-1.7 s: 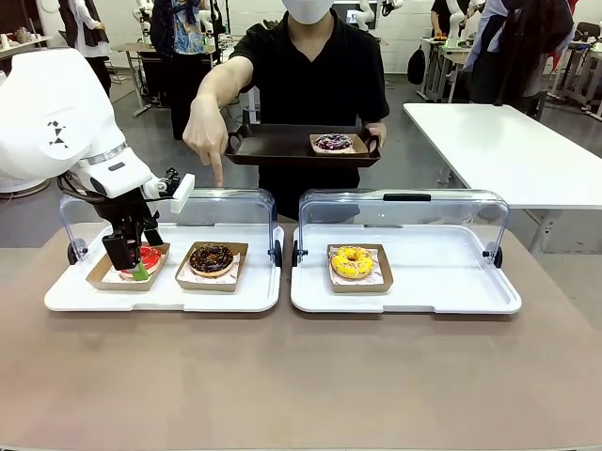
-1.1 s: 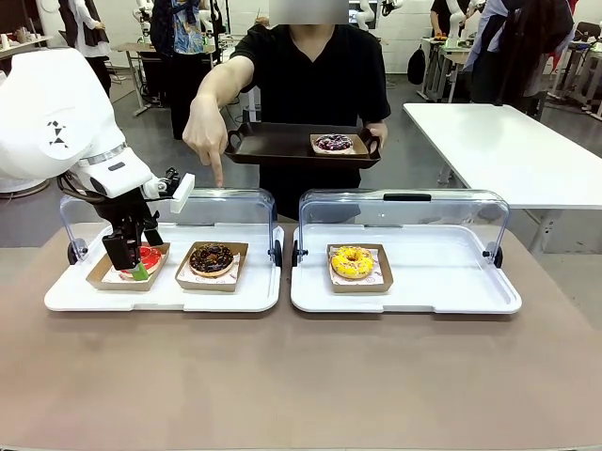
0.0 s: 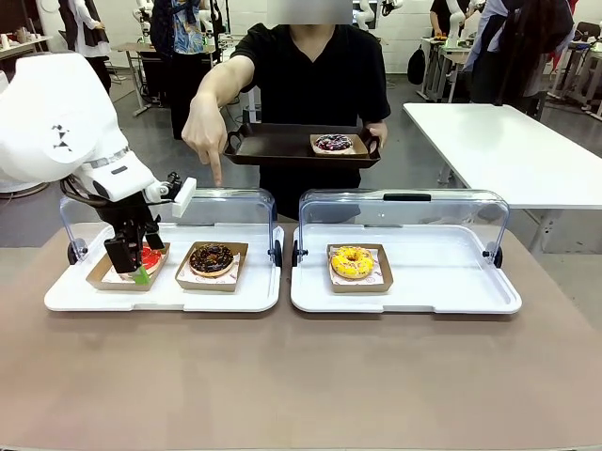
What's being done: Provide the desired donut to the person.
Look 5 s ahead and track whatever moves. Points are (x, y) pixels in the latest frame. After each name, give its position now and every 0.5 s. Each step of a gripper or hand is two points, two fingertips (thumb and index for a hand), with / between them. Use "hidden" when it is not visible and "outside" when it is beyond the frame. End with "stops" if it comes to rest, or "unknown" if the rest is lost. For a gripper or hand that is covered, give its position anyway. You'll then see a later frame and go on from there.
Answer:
chocolate donut in cardboard box: (213, 266) (213, 266) (213, 266) (213, 266) (212, 266) (210, 266) (208, 264) (207, 265) (186, 266) (172, 209) (176, 148)
hand on the left: (222, 154)/(219, 187) (222, 154)/(220, 187) (222, 154)/(220, 187) (223, 154)/(220, 188) (222, 152)/(218, 179) (221, 145)/(214, 157) (223, 142)/(221, 153) (231, 134)/(229, 151) (234, 133)/(232, 150) (233, 131)/(231, 149) (230, 129)/(228, 148)
robot's left gripper: (142, 281)/(157, 250) (162, 297)/(176, 268) (166, 290)/(181, 263) (171, 296)/(186, 269) (175, 296)/(185, 279) (178, 294)/(184, 283) (182, 290)/(183, 288) (182, 289)/(182, 288) (151, 287)/(152, 287) (116, 232)/(116, 231) (130, 160)/(131, 159)

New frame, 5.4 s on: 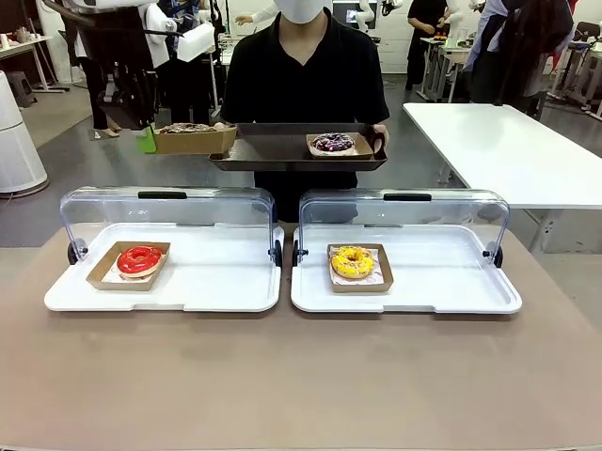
chocolate donut in cardboard box: (193, 140) (193, 140) (193, 141) (199, 139) (215, 132) (234, 128) (234, 140) (234, 152) (229, 157) (228, 157) (224, 152)
dark serving tray with handles: (298, 148) (295, 157) (292, 165) (290, 164) (290, 162) (290, 161) (290, 161) (289, 161) (286, 160) (284, 159) (281, 156)
purple frosted donut in cardboard box: (339, 146) (338, 156) (338, 165) (336, 164) (335, 161) (335, 160) (335, 160) (334, 160) (331, 159) (328, 157) (325, 153)
hand on the left: (224, 130)/(220, 148) (214, 141)/(212, 159) (204, 153)/(204, 170) (203, 151)/(203, 168) (204, 146)/(202, 165) (206, 140)/(202, 163) (205, 141)/(202, 164) (203, 142)/(202, 164) (201, 140)/(198, 162) (199, 139)/(195, 161) (198, 135)/(190, 156)
hand on the right: (374, 129)/(378, 148) (376, 136)/(380, 157) (377, 144)/(382, 166) (375, 143)/(380, 165) (374, 141)/(379, 162) (373, 139)/(379, 161) (373, 140)/(379, 161) (372, 139)/(378, 161) (368, 137)/(374, 159) (364, 135)/(371, 157) (361, 133)/(368, 154)
robot's left gripper: (148, 152)/(148, 152) (149, 153)/(150, 152) (149, 153)/(150, 152) (149, 153)/(150, 152) (175, 138)/(176, 138) (202, 136)/(202, 135) (206, 152)/(206, 152) (200, 156)/(214, 146) (204, 154)/(217, 145) (202, 152)/(217, 141) (185, 137)/(206, 123)

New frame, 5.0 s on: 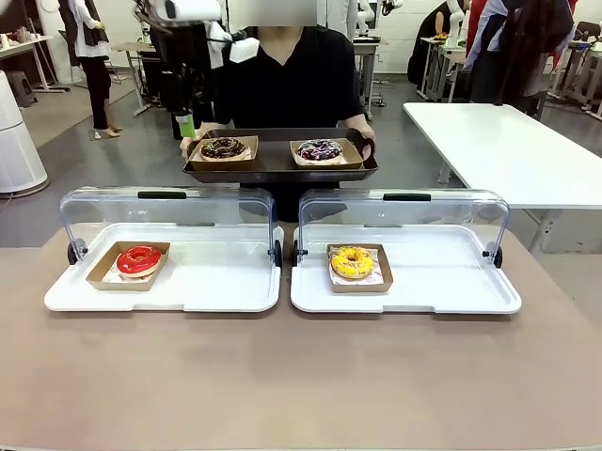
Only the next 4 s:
chocolate donut in cardboard box: (224, 152) (245, 147) (309, 138) (373, 135) (437, 133) (485, 138) (511, 152) (521, 159) (530, 166)
dark serving tray with handles: (281, 156) (299, 151) (348, 139) (387, 132) (425, 126) (463, 131) (489, 143) (499, 150) (509, 157)
purple frosted donut in cardboard box: (325, 153) (340, 148) (387, 132) (413, 122) (440, 112) (466, 117) (490, 130) (499, 137) (508, 145)
hand on the left: (198, 135)/(190, 156) (218, 132)/(210, 154) (277, 134)/(283, 152) (347, 135)/(352, 148) (418, 136)/(421, 145) (474, 145)/(481, 151) (502, 159)/(508, 166) (516, 165)/(522, 174) (529, 172)/(536, 182)
hand on the right: (361, 133)/(368, 154) (371, 133)/(378, 149) (402, 116)/(405, 126) (408, 107)/(410, 116) (414, 98)/(414, 106) (425, 105)/(429, 112) (460, 116)/(458, 123) (469, 123)/(466, 130) (478, 131)/(474, 137)
robot's left gripper: (185, 137)/(206, 123) (100, 179)/(130, 153) (92, 218)/(121, 190) (92, 216)/(121, 189) (51, 191)/(92, 162) outside/(28, 143) outside outside outside

